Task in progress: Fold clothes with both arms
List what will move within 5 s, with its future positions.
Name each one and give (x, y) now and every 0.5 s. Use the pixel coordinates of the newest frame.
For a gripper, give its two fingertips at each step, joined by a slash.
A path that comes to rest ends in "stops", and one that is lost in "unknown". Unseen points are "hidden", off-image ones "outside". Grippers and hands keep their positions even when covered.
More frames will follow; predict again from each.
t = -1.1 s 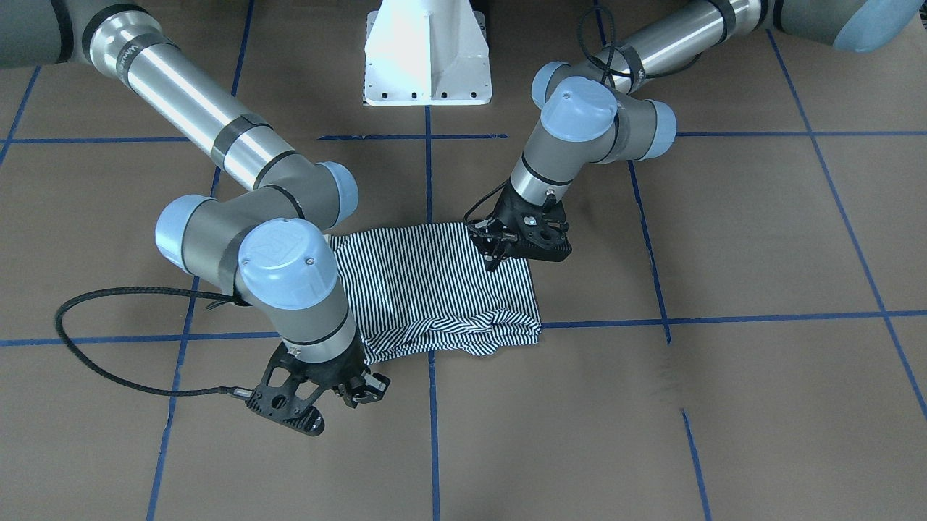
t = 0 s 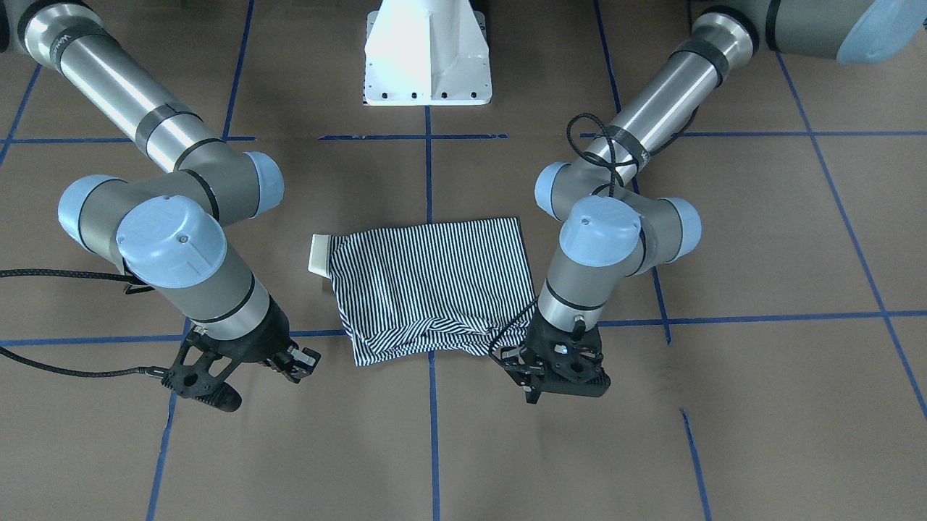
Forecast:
robot's left gripper: (527, 397)/(526, 397) (589, 390)/(588, 390) (727, 320)/(727, 320) (895, 268)/(895, 268) outside outside outside outside outside outside outside
robot's right gripper: (300, 382)/(300, 382) (257, 371)/(257, 371) (80, 352)/(80, 352) outside outside outside outside outside stops

